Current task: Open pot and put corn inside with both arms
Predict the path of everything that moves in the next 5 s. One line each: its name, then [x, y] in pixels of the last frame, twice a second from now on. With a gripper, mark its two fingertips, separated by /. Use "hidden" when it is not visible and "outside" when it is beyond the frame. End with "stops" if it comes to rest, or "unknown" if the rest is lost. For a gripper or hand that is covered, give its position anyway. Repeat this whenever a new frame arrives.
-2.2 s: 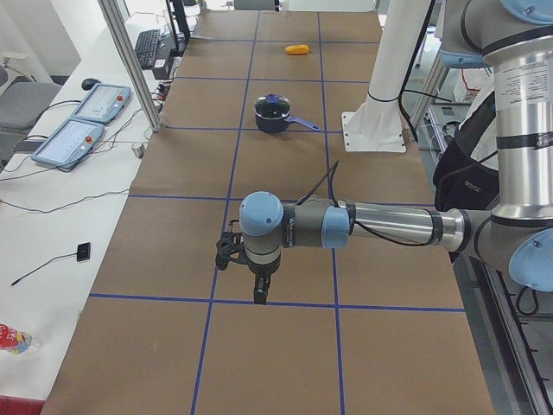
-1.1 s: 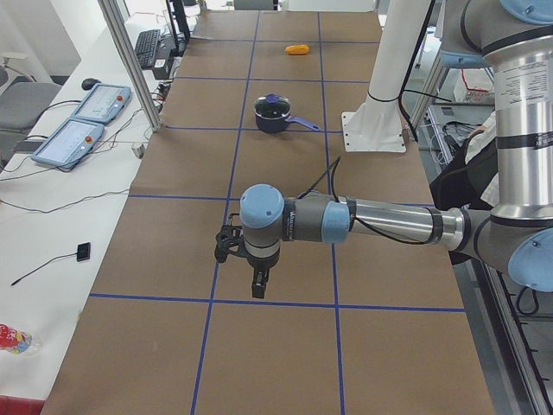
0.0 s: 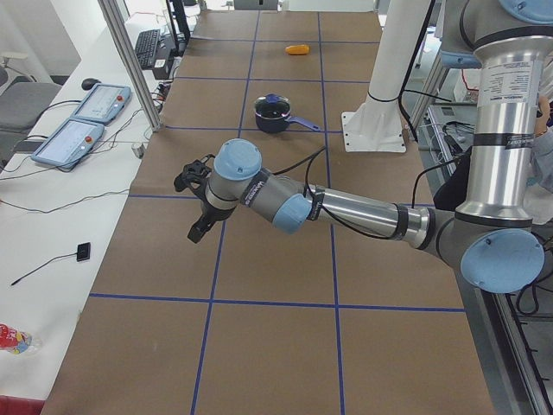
robot's left gripper: [198, 238]/[219, 216] [201, 203]/[221, 185] [213, 162]/[226, 144] [236, 133]/[242, 116] [269, 105]/[268, 91] [273, 99]/[271, 88] [273, 103]/[271, 91] [273, 105]/[272, 94] [274, 106]/[272, 95] stops

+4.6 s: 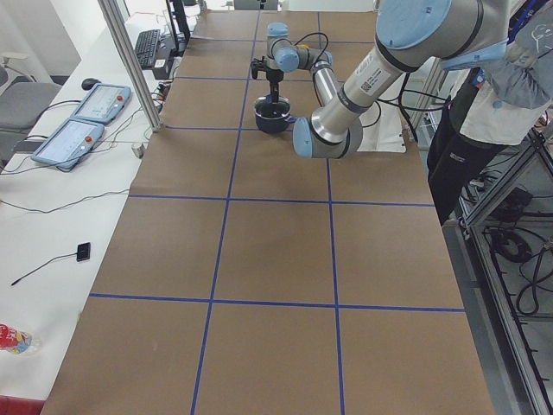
glass lid with blue knob: [272, 105] [273, 104] [272, 110] [269, 127] [265, 148] [260, 179] [267, 200] [270, 212] stops
robot's left gripper: [274, 108]/[273, 98] [273, 107]/[273, 98] [274, 104]/[275, 95] [271, 120]/[274, 111] [260, 149]/[266, 140] [257, 180]/[266, 170] [266, 205]/[275, 195] [265, 214]/[275, 203] [261, 215]/[275, 200] [240, 222]/[254, 204] [217, 273]/[238, 251]

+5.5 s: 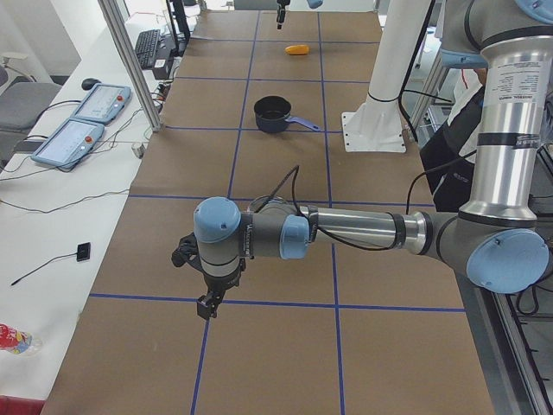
yellow corn cob: [297, 50] [297, 50] [297, 50] [284, 57] [269, 65] [258, 75] [264, 94] [272, 112] [274, 117] stops
robot's left gripper: [213, 314]/[234, 286] [213, 315]/[234, 286] [215, 312]/[235, 284] [217, 314]/[238, 285] [218, 316]/[238, 287] [220, 318]/[240, 289] [223, 321]/[242, 291] [225, 322]/[244, 292] [228, 323]/[247, 293] [231, 316]/[242, 284] [238, 318]/[243, 285]
robot's right gripper: [279, 32]/[278, 25] [291, 48]/[290, 41] [295, 54]/[295, 46] [294, 55]/[294, 52] [273, 59]/[273, 57] [254, 79]/[256, 76] [262, 101]/[264, 97] [260, 105]/[266, 96] [243, 66]/[247, 55] [238, 27]/[237, 17] [258, 12]/[256, 4]

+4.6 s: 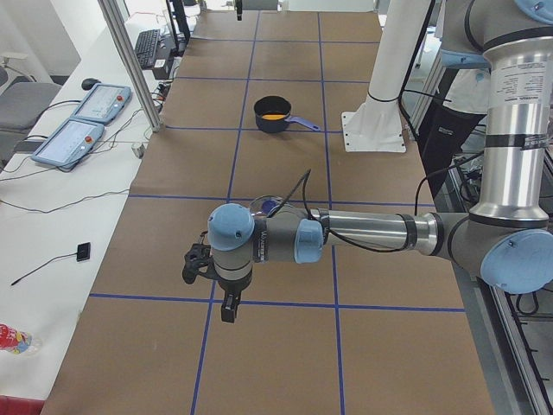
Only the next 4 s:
robot's left gripper: [232, 315]/[241, 282] [239, 319]/[244, 286] [244, 322]/[248, 288] [247, 324]/[251, 290] [250, 325]/[253, 292] stops
robot's right gripper: [240, 23]/[238, 14] [262, 10]/[261, 3] [278, 3]/outside [280, 4]/outside stops

